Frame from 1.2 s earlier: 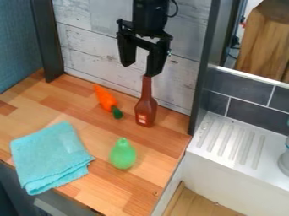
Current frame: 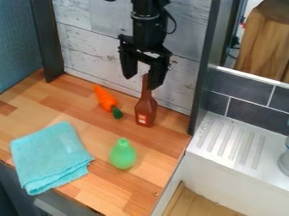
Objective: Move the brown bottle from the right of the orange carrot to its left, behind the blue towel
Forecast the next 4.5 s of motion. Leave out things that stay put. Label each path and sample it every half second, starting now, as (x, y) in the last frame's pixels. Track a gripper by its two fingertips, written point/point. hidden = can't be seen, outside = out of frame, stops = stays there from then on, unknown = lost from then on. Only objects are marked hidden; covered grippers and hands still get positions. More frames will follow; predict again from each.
brown bottle: (146, 106) (145, 106) (144, 105) (136, 94) (105, 80) (73, 82) (57, 91) (44, 97) (35, 101) (35, 101)
black robot gripper: (131, 78)/(154, 88) (133, 81)/(151, 89) (135, 84)/(148, 89) (128, 72)/(139, 76) (97, 55)/(108, 59) (65, 59)/(77, 62) (51, 69)/(62, 72) (33, 73)/(48, 76) (14, 73)/(35, 77) (5, 51)/(29, 57)

